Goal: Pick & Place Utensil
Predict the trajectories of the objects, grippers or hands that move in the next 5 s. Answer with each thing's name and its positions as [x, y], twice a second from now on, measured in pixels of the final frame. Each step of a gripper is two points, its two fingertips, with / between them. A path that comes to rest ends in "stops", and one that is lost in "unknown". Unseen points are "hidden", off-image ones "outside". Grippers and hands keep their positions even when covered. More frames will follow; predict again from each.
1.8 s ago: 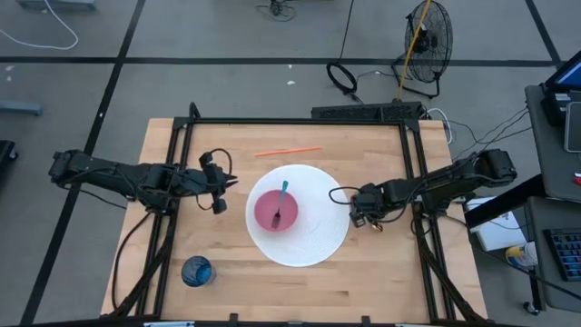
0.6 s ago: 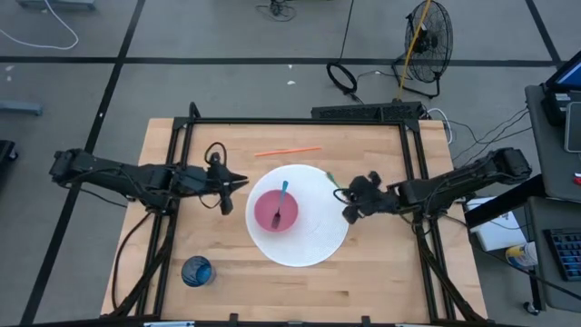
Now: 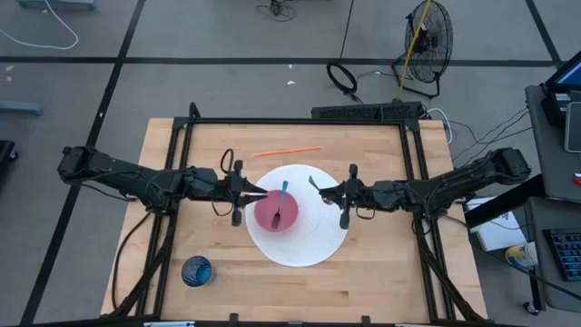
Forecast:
gold spoon with green handle: [320, 191] [305, 195] [291, 199] [279, 200] [271, 200] [266, 198] [266, 198] [266, 198] [267, 197] [267, 195] [271, 196]
robot's right gripper: [319, 191]/[319, 191] [310, 196]/[310, 196] [283, 200]/[283, 200] [280, 199]/[280, 199] [268, 200]/[268, 200] [266, 199]/[266, 199] [266, 199]/[266, 199] [266, 200]/[266, 199] [267, 200]/[267, 196] [274, 203]/[276, 187] [309, 193]/[315, 174]

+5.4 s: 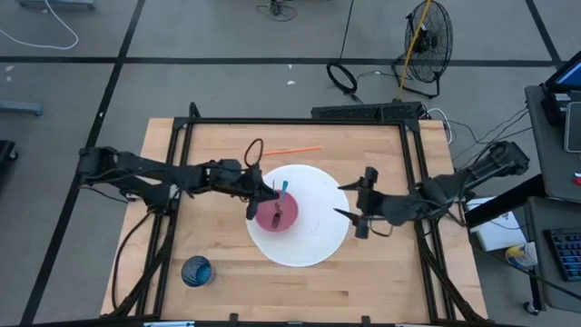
robot's left gripper: [279, 196]/[279, 196] [282, 201]/[282, 202] [281, 199]/[281, 200] [281, 199]/[281, 201] [281, 197]/[281, 202] [281, 191]/[282, 197] [279, 189]/[280, 195] [269, 181]/[270, 187] [239, 189]/[239, 197] [217, 221]/[215, 229] [204, 244]/[202, 252]
robot's right gripper: [334, 208]/[338, 188] [340, 216]/[342, 197] [339, 216]/[342, 197] [339, 216]/[342, 197] [339, 216]/[342, 198] [339, 216]/[342, 198] [339, 216]/[342, 198] [339, 216]/[342, 198] [340, 220]/[341, 202] stops

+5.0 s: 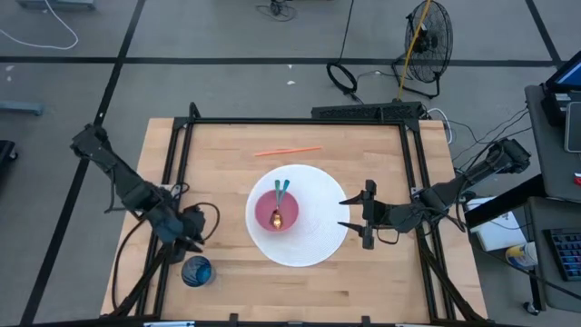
blue plastic cup: [198, 272] [198, 272] [199, 271] [208, 268] [240, 261] [261, 266] [272, 260] [279, 255] [281, 255] [278, 259] [285, 262]
robot's left gripper: [204, 244]/[202, 252] [200, 257]/[198, 265] [197, 262]/[196, 263] [210, 253]/[210, 253] [243, 247]/[243, 248] [265, 250]/[265, 251] [276, 249]/[276, 249] [282, 240]/[281, 241] [283, 239]/[282, 242] [283, 246]/[283, 246] [299, 255]/[299, 255]

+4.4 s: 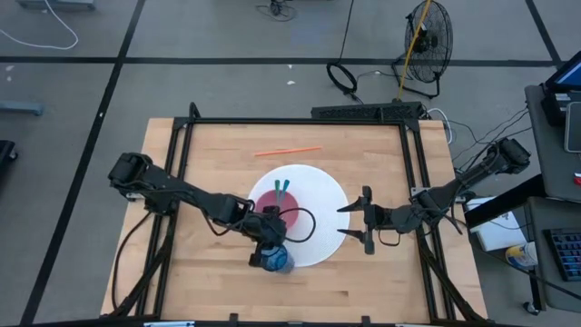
blue plastic cup: [277, 259] [284, 262] [291, 264] [295, 266] [297, 267] [299, 268] [299, 268] [299, 268] [299, 268] [302, 267] [310, 252]
robot's left gripper: [281, 244]/[281, 245] [298, 255]/[298, 255] [298, 250]/[297, 252] [301, 251]/[300, 253] [301, 248]/[300, 250] [263, 225]/[263, 228] [236, 222]/[236, 225] [229, 218]/[229, 220] stops
robot's right gripper: [337, 229]/[337, 211] [337, 229]/[337, 211] [339, 234]/[338, 216] [339, 234]/[338, 216] [339, 234]/[339, 216] [333, 248]/[330, 229] [305, 247]/[305, 229] [299, 262]/[301, 246] [300, 259]/[302, 247] [302, 253]/[302, 252] [305, 245]/[305, 245]

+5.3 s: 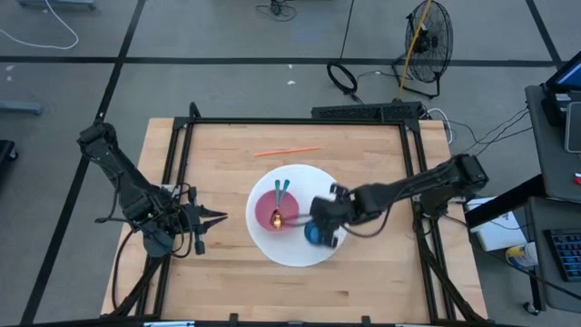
blue plastic cup: [318, 232] [317, 219] [317, 207] stops
robot's left gripper: [228, 215]/[228, 218] [228, 215]/[228, 217] [227, 213]/[228, 215] [228, 213]/[228, 215] [228, 213]/[228, 215] [227, 210]/[228, 212] [231, 192]/[232, 194] stops
robot's right gripper: [318, 218]/[318, 218] [318, 197]/[318, 197] [318, 194]/[318, 194] [317, 196]/[318, 193] [317, 190]/[320, 180] [322, 150]/[324, 140] [317, 137]/[317, 129] [313, 147]/[313, 141] [311, 150]/[310, 143] [314, 148]/[315, 142] [314, 151]/[315, 145]

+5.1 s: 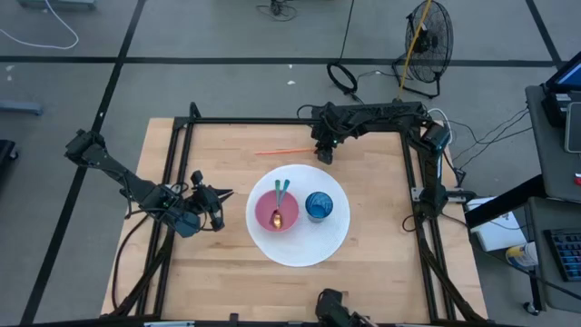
orange straw: [288, 152] [290, 147] [304, 143] [330, 150] [349, 170] [356, 192] [358, 194] stops
robot's right gripper: [314, 152]/[315, 146] [323, 149]/[323, 149] [329, 149]/[329, 149] [346, 149]/[346, 149] [368, 187]/[368, 187] [380, 219]/[380, 219] [380, 223]/[383, 220] [374, 214]/[380, 208] [354, 189]/[358, 184] [345, 183]/[350, 177] [349, 184]/[352, 180]

